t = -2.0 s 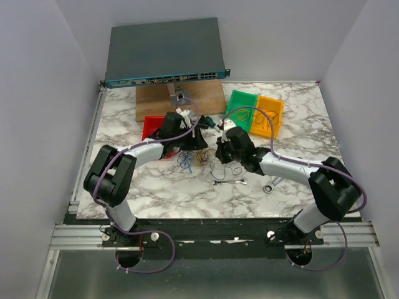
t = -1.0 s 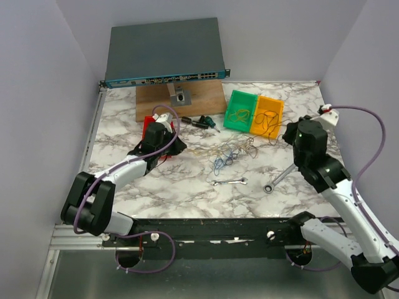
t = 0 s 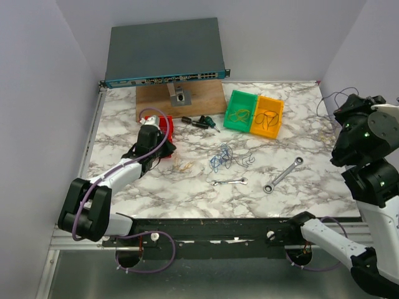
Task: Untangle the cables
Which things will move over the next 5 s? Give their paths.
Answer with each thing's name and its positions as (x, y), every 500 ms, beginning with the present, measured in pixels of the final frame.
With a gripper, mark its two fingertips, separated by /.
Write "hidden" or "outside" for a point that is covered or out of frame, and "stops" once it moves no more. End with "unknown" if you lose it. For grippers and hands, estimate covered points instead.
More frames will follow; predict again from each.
long black cable: (335, 105) (274, 106) (239, 118) (230, 121) (219, 133) (240, 127) (268, 117) (282, 115) (267, 115) stops
yellow cable: (181, 164) (196, 164) (203, 166) (206, 166) (208, 168) (204, 164) (200, 160) (197, 157) stops
yellow cable: (327, 136) (245, 145) (231, 150) (221, 146) (221, 172) (214, 170) (206, 166) (201, 164) stops
robot's left gripper: (175, 147)/(175, 147) (190, 142)/(196, 143) (191, 141)/(205, 150) (196, 141)/(207, 155) (199, 140)/(211, 155) (218, 151)/(219, 152) (197, 140)/(197, 140) (184, 140)/(185, 140) (192, 140)/(192, 140) stops
robot's right gripper: (351, 94)/(351, 94) (292, 88)/(292, 88) (248, 94)/(248, 94) (238, 98)/(238, 98) (221, 109)/(221, 109) (217, 111)/(217, 111) (272, 97)/(272, 97) (301, 101)/(301, 101) (283, 98)/(283, 98) (283, 98)/(283, 98) (280, 104)/(280, 104)

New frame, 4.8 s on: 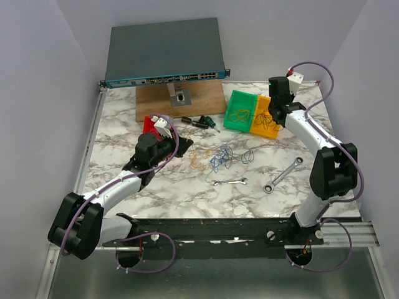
long black cable: (266, 120) (269, 112) (267, 113) (267, 120) (266, 122) (267, 120) (267, 120) (267, 120) (267, 120) (267, 120) hidden
yellow cable: (198, 156) (198, 156) (198, 156) (198, 156) (199, 155) (199, 154) (202, 153) (208, 152) (219, 138) (235, 112) (239, 115)
robot's left gripper: (192, 140)/(192, 140) (192, 140)/(192, 140) (193, 141)/(193, 141) (193, 141)/(193, 141) (195, 142)/(195, 142) (199, 143)/(199, 143) (207, 148)/(207, 148) (215, 151)/(215, 151) (202, 142)/(213, 149) (192, 140)/(206, 147) (192, 142)/(206, 149)
robot's right gripper: (280, 105)/(280, 105) (284, 91)/(284, 91) (282, 92)/(282, 92) (272, 118)/(272, 118) (260, 107)/(277, 115) (220, 150)/(231, 149) (212, 159)/(218, 151) (213, 157)/(214, 156) (222, 146)/(222, 146) (235, 114)/(235, 114) (247, 112)/(247, 112)

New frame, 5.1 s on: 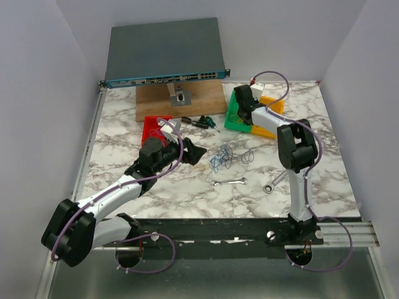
yellow cable: (201, 164) (201, 164) (201, 164) (201, 164) (201, 164) (198, 165) (218, 132) (245, 117) (242, 117) (241, 116) hidden
robot's left gripper: (192, 143)/(206, 149) (192, 143)/(206, 149) (192, 142)/(207, 148) (191, 147)/(209, 150) (191, 157)/(210, 162) (196, 164)/(196, 165) (223, 128)/(223, 128) (243, 103)/(257, 106) (226, 115)/(243, 119) (203, 151)/(218, 157) (202, 144)/(217, 151)
robot's right gripper: (247, 112)/(247, 112) (242, 111)/(246, 112) (241, 104)/(252, 107) (230, 144)/(248, 146) (231, 146)/(249, 148) (236, 143)/(253, 146) (254, 138)/(271, 146) (259, 139)/(276, 148) (252, 143)/(269, 149) (237, 128)/(251, 132) (233, 129)/(242, 132)

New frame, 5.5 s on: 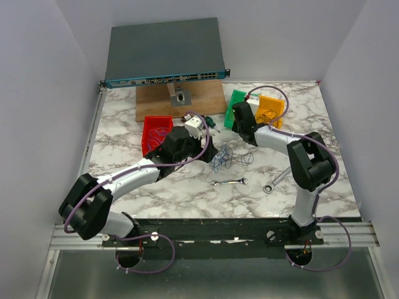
robot's left gripper: (202, 144)/(217, 150) (202, 145)/(217, 152) (201, 145)/(217, 152) (201, 145)/(216, 152) (201, 144)/(217, 151) (201, 145)/(216, 152) (203, 145)/(218, 152) (204, 147)/(219, 154) (204, 150)/(219, 157) (206, 153)/(220, 159) (210, 159)/(219, 163)
robot's right gripper: (239, 125)/(239, 125) (240, 103)/(249, 107) (236, 119)/(245, 121) (237, 122)/(238, 122) (238, 109)/(238, 109) (239, 110)/(241, 111) (237, 109)/(256, 113) (238, 155)/(256, 157) (241, 158)/(241, 158) (249, 140)/(249, 140) (251, 142)/(251, 142)

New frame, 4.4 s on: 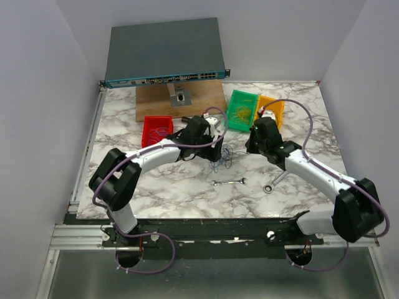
thin black cable: (234, 156) (236, 158) (243, 151) (248, 133) (298, 134) (278, 134) (268, 127) (268, 119) stops
blue cable: (220, 159) (224, 160) (218, 159) (185, 140) (143, 137) (145, 138) (154, 138) (159, 139) stops
robot's left gripper: (206, 151)/(220, 157) (208, 157)/(221, 162) (209, 162)/(209, 162) (166, 141)/(166, 141) (124, 145)/(124, 144) (133, 138)/(133, 138) (145, 137)/(145, 137) (149, 132)/(153, 129) (143, 129)/(159, 121) (154, 133)/(171, 125) (157, 139)/(175, 133)
robot's right gripper: (247, 145)/(248, 145) (250, 142)/(250, 142) (270, 134)/(270, 135) (304, 118)/(305, 118) (318, 118)/(318, 118) (302, 116)/(303, 117) (291, 109)/(292, 110) (293, 78)/(293, 79) (282, 95)/(282, 96) (273, 116)/(273, 117) (263, 113)/(270, 117)

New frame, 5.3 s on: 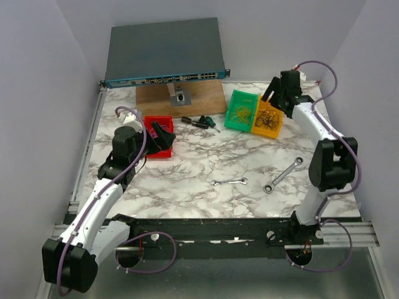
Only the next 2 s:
robot's left gripper: (157, 139)/(174, 135) (139, 137)/(161, 139) (127, 141)/(149, 142) (123, 135)/(145, 134) (123, 134)/(145, 134)
robot's right gripper: (265, 99)/(280, 107) (265, 128)/(283, 131) (269, 146)/(289, 147) (266, 139)/(286, 140) (267, 138)/(286, 140)

